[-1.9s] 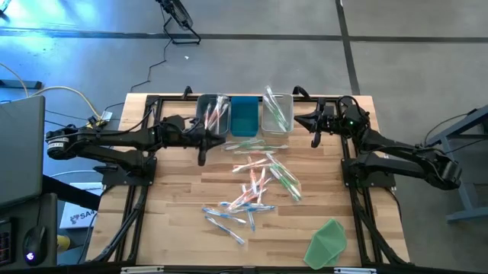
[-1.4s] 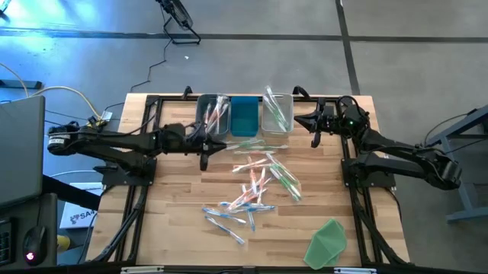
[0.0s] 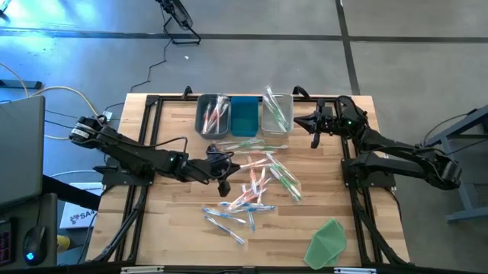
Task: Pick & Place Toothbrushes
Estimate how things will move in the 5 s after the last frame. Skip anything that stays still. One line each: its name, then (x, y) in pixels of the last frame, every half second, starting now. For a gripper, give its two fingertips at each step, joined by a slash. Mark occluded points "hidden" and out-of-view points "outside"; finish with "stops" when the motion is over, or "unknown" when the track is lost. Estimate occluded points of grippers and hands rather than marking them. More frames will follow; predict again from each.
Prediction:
robot's left gripper: (240, 166)/(240, 167) (237, 167)/(238, 168) (237, 167)/(237, 168) (236, 169)/(236, 170) (233, 168)/(234, 169) (231, 160)/(235, 167) (231, 161)/(235, 169) (232, 163)/(236, 170) (236, 165)/(240, 172) (239, 159)/(244, 165) (243, 157)/(247, 163)

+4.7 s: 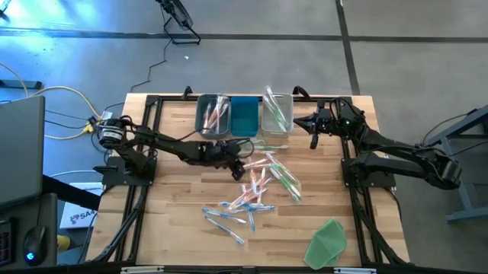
wrapped pink toothbrush: (251, 164) (251, 164) (251, 164) (251, 164) (252, 164) (253, 163) (253, 157) (243, 150) (232, 134) (219, 113) (212, 105)
robot's left gripper: (240, 158)/(245, 164) (243, 159)/(248, 165) (245, 163)/(249, 169) (243, 164)/(247, 169) (246, 167)/(247, 168) (245, 168)/(245, 169) (238, 163)/(239, 164) (230, 160)/(231, 161) (216, 131)/(217, 131) (206, 115)/(207, 115) (207, 115)/(208, 115)

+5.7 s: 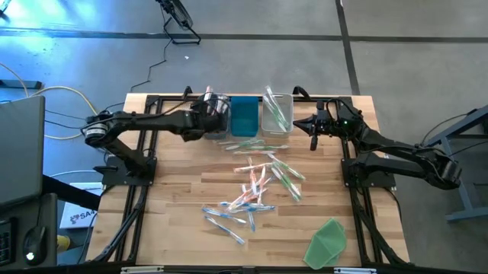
robot's left gripper: (203, 113)/(204, 113) (207, 113)/(207, 113) (207, 116)/(208, 116) (204, 115)/(212, 117) (206, 117)/(212, 121) (203, 121)/(203, 121) (205, 129)/(205, 129) (232, 149)/(232, 149) (234, 157)/(234, 157) (230, 145)/(230, 145) (222, 139)/(222, 139)
robot's right gripper: (293, 123)/(293, 123) (293, 123)/(293, 123) (293, 123)/(293, 123) (293, 123)/(293, 123) (293, 123)/(293, 123) (293, 124)/(293, 124) (293, 124)/(293, 124) (293, 124)/(293, 124) (294, 130)/(294, 130) (295, 123)/(295, 123) (292, 133)/(292, 133)

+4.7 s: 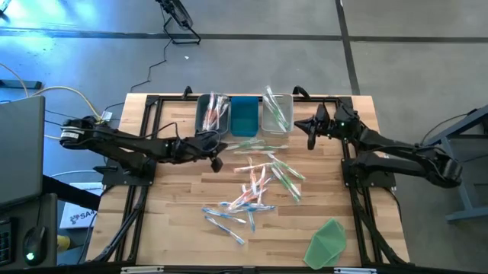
wrapped green toothbrush: (287, 167) (287, 167) (287, 167) (287, 167) (287, 167) (287, 167) (287, 163) (288, 155) (288, 153) (287, 139) (283, 123)
robot's left gripper: (228, 145)/(228, 145) (218, 135)/(218, 135) (218, 133)/(218, 133) stops
robot's right gripper: (293, 124)/(293, 124) (291, 146)/(291, 146) (289, 156)/(289, 156) (289, 165)/(290, 162) (290, 172)/(292, 165) (290, 169)/(291, 167) (290, 166)/(291, 165) (291, 158)/(291, 158) (291, 157)/(291, 157) (287, 142)/(287, 142) (287, 125)/(288, 124)

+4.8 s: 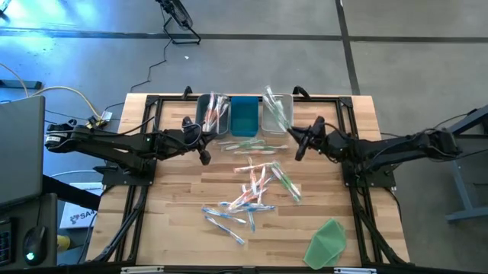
wrapped green toothbrush: (287, 125) (278, 120) (269, 116) (268, 110) (271, 103) (273, 102) (274, 106) (273, 107) (271, 111) stops
robot's left gripper: (217, 133)/(217, 133) (215, 130)/(215, 130) (215, 131)/(215, 131) (212, 125)/(212, 125) (212, 124)/(212, 124) (211, 112)/(211, 112) stops
robot's right gripper: (288, 129)/(288, 128) (279, 125)/(280, 124) (267, 122)/(268, 121) (264, 115)/(265, 114) (269, 107)/(269, 106) (274, 104)/(275, 104) (274, 110)/(275, 109) (275, 112)/(275, 111) (273, 112)/(278, 110) stops

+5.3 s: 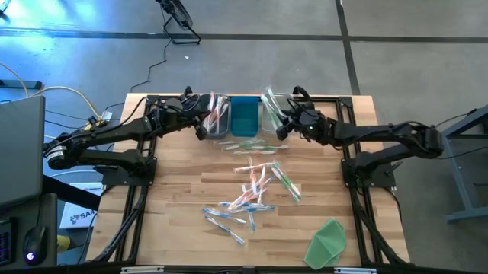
robot's left gripper: (210, 112)/(210, 112) (210, 113)/(210, 113) (211, 115)/(211, 115) (211, 116)/(211, 116) (211, 127)/(211, 127) (214, 145)/(214, 145) (215, 155)/(215, 155) (215, 156)/(215, 156) (211, 143)/(211, 143) (212, 147)/(212, 147) (209, 137)/(209, 137)
robot's right gripper: (277, 115)/(281, 112) (276, 125)/(279, 122) (276, 134)/(279, 130) (276, 136)/(278, 133) (280, 139)/(281, 136) (280, 150)/(282, 147) (281, 156)/(283, 152) (282, 156)/(283, 152) (281, 155)/(282, 152) (281, 155)/(282, 152) (275, 143)/(276, 140)

